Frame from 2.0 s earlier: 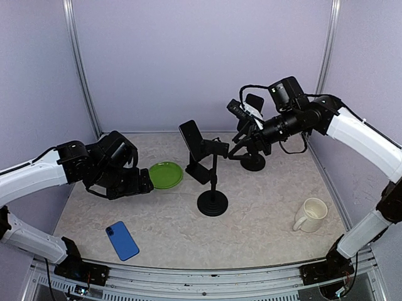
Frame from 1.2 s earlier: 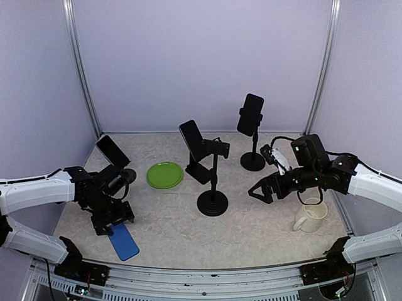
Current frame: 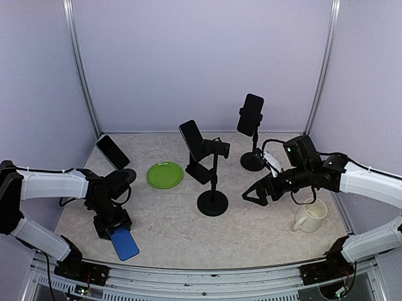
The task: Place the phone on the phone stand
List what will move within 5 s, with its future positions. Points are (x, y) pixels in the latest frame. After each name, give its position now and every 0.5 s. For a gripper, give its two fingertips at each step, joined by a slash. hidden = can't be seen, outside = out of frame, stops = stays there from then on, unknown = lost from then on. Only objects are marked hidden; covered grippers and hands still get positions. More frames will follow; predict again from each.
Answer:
blue smartphone: (122, 241) (130, 232) (152, 194) (158, 141) (182, 119) (197, 105) (200, 99) (202, 93) (205, 98) (199, 95) (196, 95)
robot's left gripper: (111, 238)/(129, 230) (118, 225)/(136, 218) (141, 183)/(158, 178) (149, 131)/(161, 129) (179, 96)/(181, 99) (198, 87)/(193, 90) (204, 84)/(194, 84) (207, 74)/(192, 74) (213, 82)/(197, 82) (204, 72)/(194, 74) (162, 80)/(159, 83)
robot's right gripper: (243, 197)/(258, 186) (244, 190)/(259, 180) (255, 162)/(265, 153) (244, 135)/(248, 127) (219, 132)/(216, 122) (216, 134)/(205, 126) (219, 139)/(202, 134) (218, 136)/(200, 133) (212, 127)/(204, 127) (209, 130)/(208, 130) (200, 123)/(199, 122)

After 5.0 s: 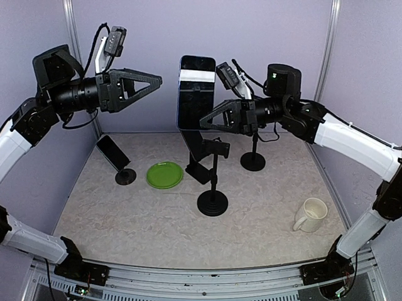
blue smartphone: (196, 93) (185, 145) (183, 151) (183, 150) (181, 151) (180, 162) (183, 167) (182, 167) (182, 166) (186, 163) (207, 157)
black round-base clamp phone stand: (214, 181) (214, 181) (214, 181) (214, 181) (214, 181) (214, 181) (214, 181) (213, 181) (212, 182) (206, 194) (201, 200)
robot's left gripper: (162, 80)/(159, 83) (167, 128)/(169, 134) (176, 136)/(175, 138) (183, 139)/(183, 139) (183, 140)/(183, 140) (183, 152)/(184, 153) (186, 157)/(186, 157) (185, 156)/(185, 156) (184, 156)/(184, 156) (190, 150)/(190, 150) (220, 142)/(220, 142)
robot's right gripper: (200, 123)/(199, 122) (198, 173)/(198, 172) (196, 178)/(196, 177) (196, 177)/(196, 176) (205, 162)/(207, 150) (235, 144)/(243, 137) (227, 156)/(236, 146) (222, 156)/(227, 150) (222, 154)/(225, 151) (219, 162)/(219, 158) (214, 169)/(214, 165)

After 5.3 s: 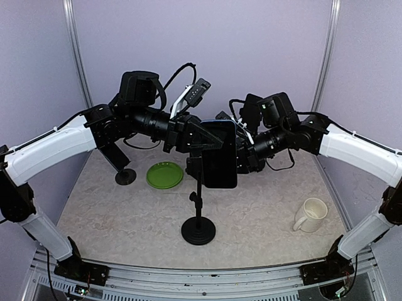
blue smartphone: (219, 154) (210, 154) (207, 160) (202, 166) (193, 170) (190, 172) (190, 173) (191, 170) (185, 158) (180, 151) (174, 156)
black round-base clamp phone stand: (199, 203) (198, 205) (198, 205) (197, 205) (196, 206) (195, 208) (194, 208) (194, 207) (186, 197) (179, 189) (177, 191)
robot's left gripper: (222, 144)/(221, 145) (212, 143)/(212, 144) (210, 149)/(209, 150) (203, 156)/(202, 157) (193, 160)/(193, 161) (188, 161)/(187, 162) (191, 163)/(191, 164) (192, 163)/(192, 165) (187, 148)/(188, 149) (181, 142)/(181, 143) (179, 142)/(181, 146)
robot's right gripper: (214, 170)/(213, 166) (210, 171)/(209, 167) (209, 170)/(208, 167) (209, 170)/(208, 166) (207, 172)/(207, 167) (209, 172)/(208, 168) (206, 180)/(206, 175) (207, 187)/(205, 174) (219, 166)/(222, 151) stops

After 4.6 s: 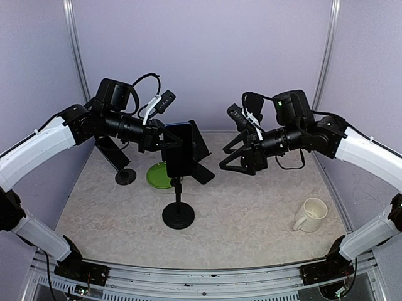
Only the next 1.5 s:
blue smartphone: (179, 150) (171, 158) (170, 160) (170, 161)
robot's left gripper: (180, 142)/(181, 143) (176, 141)/(179, 147) (171, 133)/(177, 145) (150, 98)/(166, 106)
robot's right gripper: (221, 165)/(225, 150) (220, 166)/(224, 152) (217, 165)/(224, 151) (230, 125)/(251, 115)

